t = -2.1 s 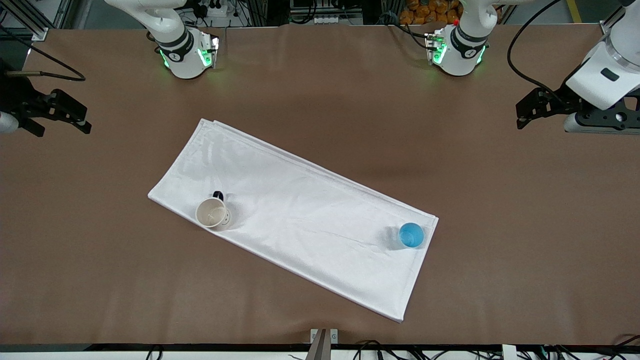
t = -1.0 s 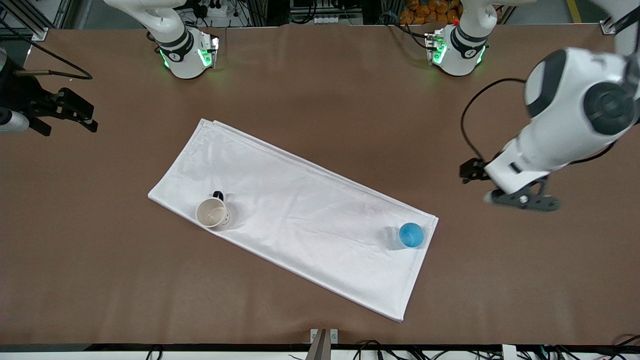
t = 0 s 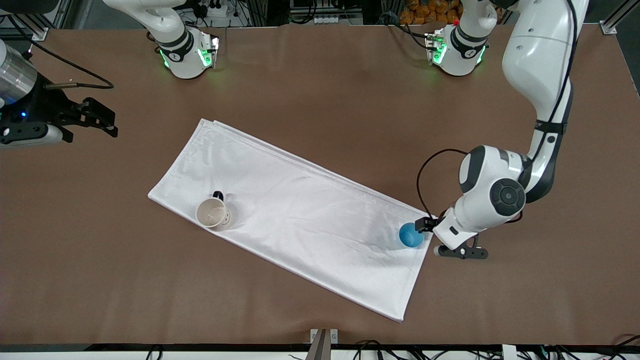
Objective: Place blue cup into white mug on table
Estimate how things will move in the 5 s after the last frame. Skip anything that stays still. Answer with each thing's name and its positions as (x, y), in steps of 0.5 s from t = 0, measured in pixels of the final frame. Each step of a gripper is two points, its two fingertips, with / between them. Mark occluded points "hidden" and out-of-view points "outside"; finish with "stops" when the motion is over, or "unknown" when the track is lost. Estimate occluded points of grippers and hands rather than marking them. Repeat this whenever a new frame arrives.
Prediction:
white mug with black handle: (213, 212) (213, 212) (213, 212) (213, 212) (213, 212) (213, 213) (218, 215) (270, 198) (330, 163) (358, 146) (365, 149)
blue cup: (411, 235) (411, 235) (409, 236) (406, 237) (408, 236) (413, 233) (432, 221) (436, 207) (438, 198) stops
robot's left gripper: (420, 231)/(448, 233) (413, 237)/(440, 239) (402, 238)/(421, 237) (408, 240)/(410, 239) (415, 245)/(417, 245) (420, 237)/(421, 237) (438, 225)/(440, 225) (445, 211)/(446, 211) (445, 201)/(446, 201) stops
robot's right gripper: (73, 138)/(114, 133) (104, 159)/(142, 154) (168, 179)/(200, 180) (203, 185)/(231, 186) (202, 190)/(229, 192) (205, 197)/(220, 198) (216, 198)/(221, 198) (273, 178)/(278, 179) (329, 142)/(335, 142) (354, 128)/(360, 128) (361, 132)/(366, 131)

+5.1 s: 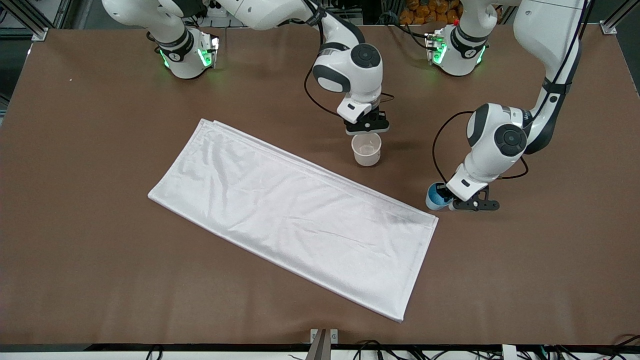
blue cup: (438, 197) (438, 197) (425, 181) (392, 152) (375, 143) (368, 145) stops
robot's left gripper: (445, 200)/(447, 200) (445, 200)/(447, 200) (439, 186)/(441, 186) (400, 151)/(401, 151) (384, 142)/(386, 142) (378, 144)/(379, 144) (372, 147)/(382, 147) (385, 168)/(416, 167) (429, 185)/(461, 184) (479, 171)/(513, 176) (498, 148)/(534, 153)
robot's right gripper: (361, 133)/(366, 132) (354, 132)/(374, 130) (326, 102)/(360, 102) (246, 88)/(286, 89) (128, 90)/(174, 91) (47, 110)/(90, 108) (60, 126)/(101, 123) (67, 131)/(107, 124) (83, 130)/(124, 122) (69, 126)/(111, 119) (66, 127)/(109, 121)

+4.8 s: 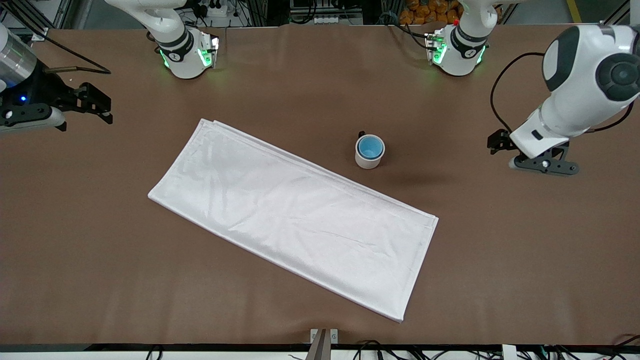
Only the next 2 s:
robot's left gripper: (493, 152)/(528, 157) (515, 153)/(555, 157) (543, 135)/(587, 139) (541, 125)/(585, 132) (540, 120)/(584, 127)

